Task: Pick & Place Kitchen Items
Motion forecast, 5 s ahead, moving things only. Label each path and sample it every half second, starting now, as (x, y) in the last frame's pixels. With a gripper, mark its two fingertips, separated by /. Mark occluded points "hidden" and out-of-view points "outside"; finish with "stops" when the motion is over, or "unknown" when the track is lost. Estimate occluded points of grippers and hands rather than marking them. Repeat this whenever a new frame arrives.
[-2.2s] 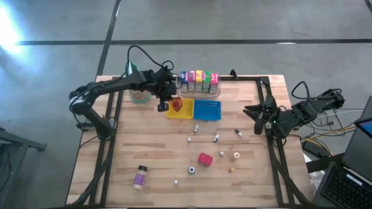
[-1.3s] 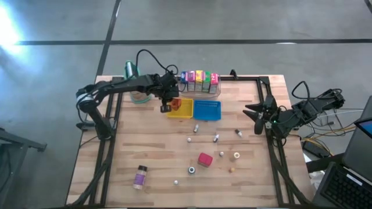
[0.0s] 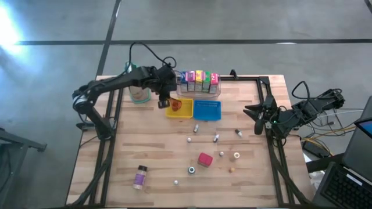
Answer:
robot's left gripper: (169, 92)/(169, 96) (162, 92)/(164, 96) (153, 112)/(156, 116) (146, 142)/(150, 146) (138, 155)/(144, 159) (136, 168)/(145, 173) (132, 171)/(142, 176) (136, 170)/(145, 174) (138, 168)/(147, 172) (140, 170)/(148, 173) (141, 170)/(148, 174)

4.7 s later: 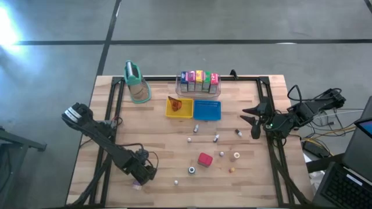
purple spice bottle with black cap: (139, 178) (142, 176) hidden (170, 136) (178, 131) (188, 127) (196, 130) (204, 132) stops
robot's left gripper: (140, 170)/(148, 173) (143, 169)/(151, 173) (150, 157)/(156, 162) (166, 134)/(171, 142) (182, 123)/(185, 134) (193, 119)/(194, 130) (201, 124)/(200, 136) (210, 126)/(210, 138) stops
robot's right gripper: (240, 116)/(242, 111) (240, 115)/(242, 112) (240, 115)/(241, 112) (232, 119)/(234, 116) (216, 128)/(218, 122) (206, 139)/(208, 129) (200, 140)/(204, 126) stops

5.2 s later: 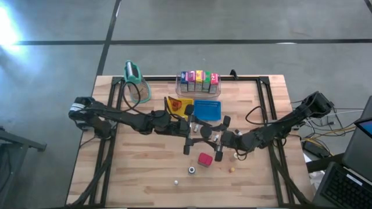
purple spice bottle with black cap: (206, 132) (206, 132) (205, 131) (204, 135) (204, 140) (205, 142) (205, 142) (206, 143) (206, 143) (198, 139) hidden
robot's left gripper: (211, 126)/(211, 138) (211, 126)/(211, 138) (210, 125)/(209, 138) (198, 116)/(196, 133) (193, 125)/(192, 140) (201, 130)/(199, 144) (202, 132)/(199, 147) (205, 134)/(202, 148) (204, 136)/(202, 146) (200, 135)/(198, 146) (185, 119)/(185, 130)
robot's right gripper: (201, 137)/(203, 128) (201, 137)/(203, 128) (201, 138)/(203, 128) (201, 140)/(203, 131) (203, 149)/(204, 140) (204, 150)/(204, 141) (204, 150)/(205, 141) (204, 150)/(205, 141) (204, 150)/(205, 141) (204, 151)/(206, 139) (210, 149)/(212, 136)

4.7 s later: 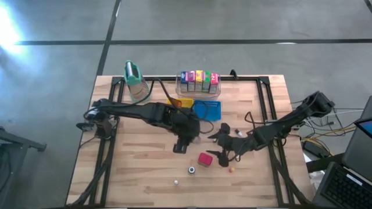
purple spice bottle with black cap: (194, 136) hidden hidden hidden hidden hidden hidden (172, 108) stops
robot's left gripper: (193, 130)/(192, 140) (184, 112)/(185, 122) (173, 100)/(175, 108) (172, 103)/(174, 111) (173, 104)/(175, 112) (171, 103)/(175, 113) (170, 97)/(174, 108) (171, 95)/(176, 107) (169, 115)/(171, 128) (169, 124)/(172, 138) (170, 128)/(172, 141)
robot's right gripper: (206, 151)/(207, 138) (212, 144)/(215, 131) (218, 135)/(221, 126) (218, 136)/(220, 126) (218, 137)/(220, 126) (218, 136)/(220, 126) (218, 136)/(220, 127) (218, 134)/(221, 124) (218, 131)/(220, 122) (218, 132)/(220, 124) (213, 149)/(214, 140)

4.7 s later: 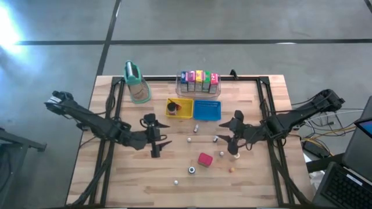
pink box: (205, 160) (205, 160) (205, 160) (205, 160) (205, 160) (205, 160) (204, 160) (204, 157) (206, 150) stops
robot's left gripper: (169, 126)/(172, 140) (170, 127)/(172, 141) (170, 128)/(173, 141) (170, 128)/(173, 141) (170, 128)/(173, 141) (171, 130)/(173, 144) (171, 131)/(173, 145) (175, 130)/(174, 145) (187, 138)/(184, 153) (196, 136)/(194, 150) (200, 137)/(198, 152)
robot's right gripper: (217, 136)/(219, 127) (211, 157)/(212, 147) (214, 170)/(217, 160) (213, 169)/(217, 158) (208, 167)/(212, 157) (205, 167)/(209, 156) (205, 164)/(207, 157) (205, 163)/(207, 156) (206, 154)/(208, 146) stops

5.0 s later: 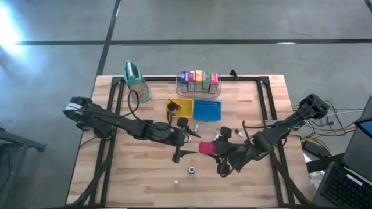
pink box: (207, 149) (207, 149) (206, 149) (204, 145) (202, 140) (199, 135) (195, 122) (190, 109) (187, 102) (185, 105) (185, 105)
robot's left gripper: (200, 137)/(198, 152) (205, 141)/(202, 156) (209, 143)/(205, 157) (208, 144)/(205, 155) (206, 142)/(204, 152) (198, 129)/(198, 139) (189, 102)/(194, 110) (185, 98)/(191, 104) (183, 102)/(189, 106) stops
robot's right gripper: (207, 153)/(208, 145) (206, 154)/(207, 145) (206, 154)/(207, 145) (206, 154)/(207, 145) (207, 155)/(208, 145) (216, 151)/(218, 138) (228, 130)/(232, 120) (231, 122)/(236, 113) stops

